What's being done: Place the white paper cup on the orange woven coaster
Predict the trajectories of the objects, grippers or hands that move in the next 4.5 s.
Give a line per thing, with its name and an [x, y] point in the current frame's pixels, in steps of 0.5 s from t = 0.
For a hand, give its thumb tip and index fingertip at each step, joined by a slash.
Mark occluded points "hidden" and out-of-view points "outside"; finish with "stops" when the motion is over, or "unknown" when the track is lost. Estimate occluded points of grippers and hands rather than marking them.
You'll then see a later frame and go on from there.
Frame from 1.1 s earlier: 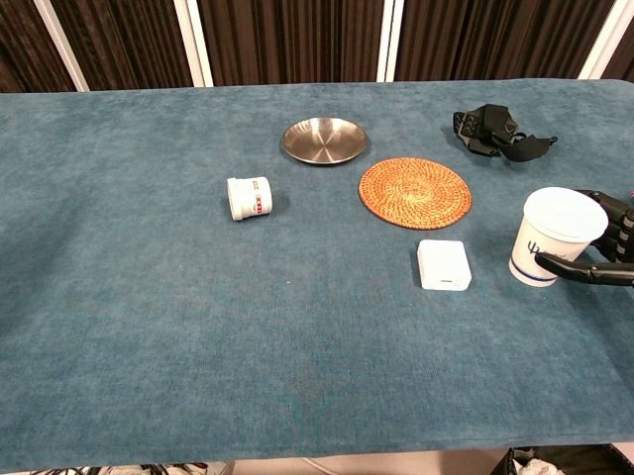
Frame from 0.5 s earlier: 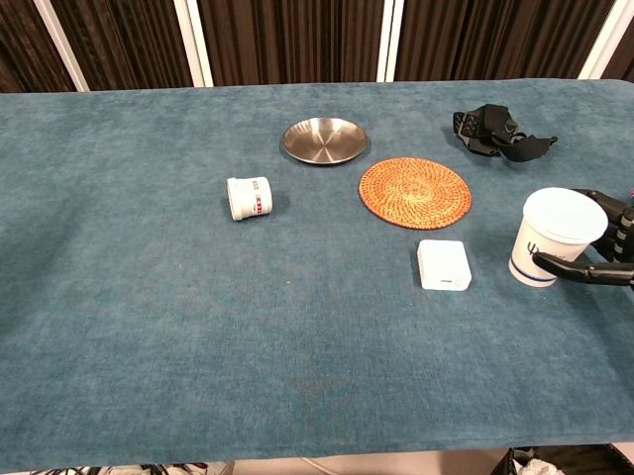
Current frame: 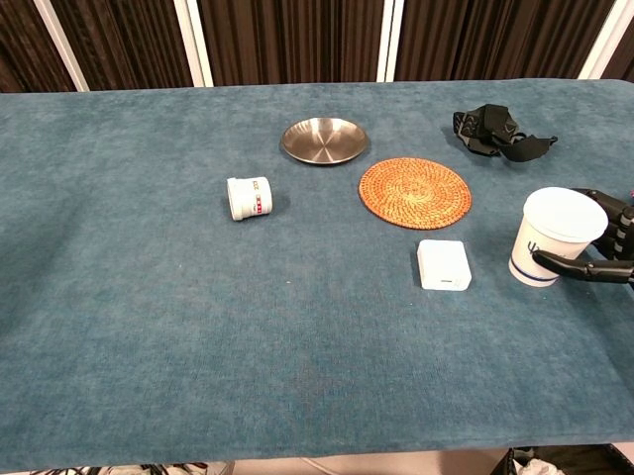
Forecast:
white paper cup: [554, 236] [555, 236] [538, 202] [492, 159] [451, 144] [439, 149] [434, 156] stops
five-fingered robot hand: [534, 254]/[565, 193] [535, 251]/[566, 193] [517, 216]/[549, 158] [472, 171]/[502, 116] [432, 150]/[462, 105] [419, 158]/[449, 112] [416, 177]/[443, 114] [520, 178]/[530, 92] [617, 182]/[610, 78] outside

